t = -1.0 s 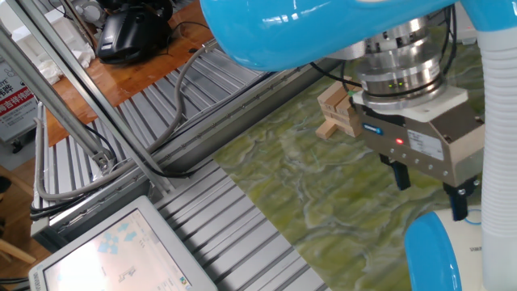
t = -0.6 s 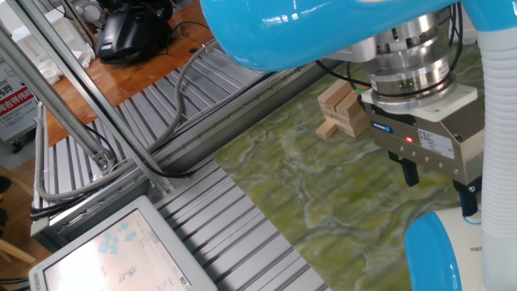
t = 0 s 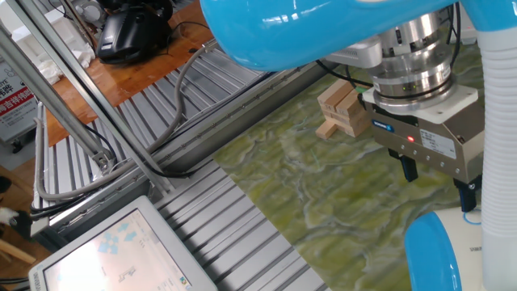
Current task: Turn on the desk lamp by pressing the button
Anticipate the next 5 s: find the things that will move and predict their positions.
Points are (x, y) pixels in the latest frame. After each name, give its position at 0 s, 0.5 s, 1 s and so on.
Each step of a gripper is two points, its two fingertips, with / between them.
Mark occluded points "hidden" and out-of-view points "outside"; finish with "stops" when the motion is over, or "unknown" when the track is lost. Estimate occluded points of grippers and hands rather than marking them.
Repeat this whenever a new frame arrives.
robot gripper: (412, 179)/(468, 210) (414, 183)/(471, 213) (414, 187)/(473, 217) (414, 187)/(472, 218) (414, 188)/(471, 218) (414, 190)/(471, 219) (415, 192)/(473, 221) (412, 170)/(474, 195) (409, 148)/(474, 168) (400, 128)/(471, 143) (392, 113)/(468, 124)

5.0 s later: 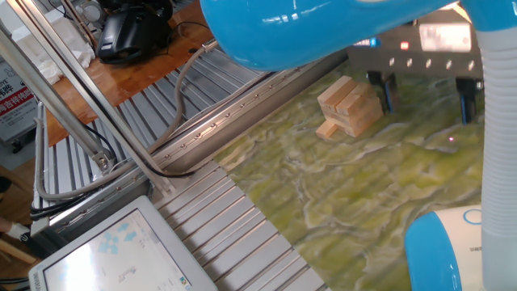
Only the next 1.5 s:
robot gripper: (392, 113)/(468, 124) (408, 85)/(460, 92) (424, 57)/(452, 60) (434, 40)/(447, 41)

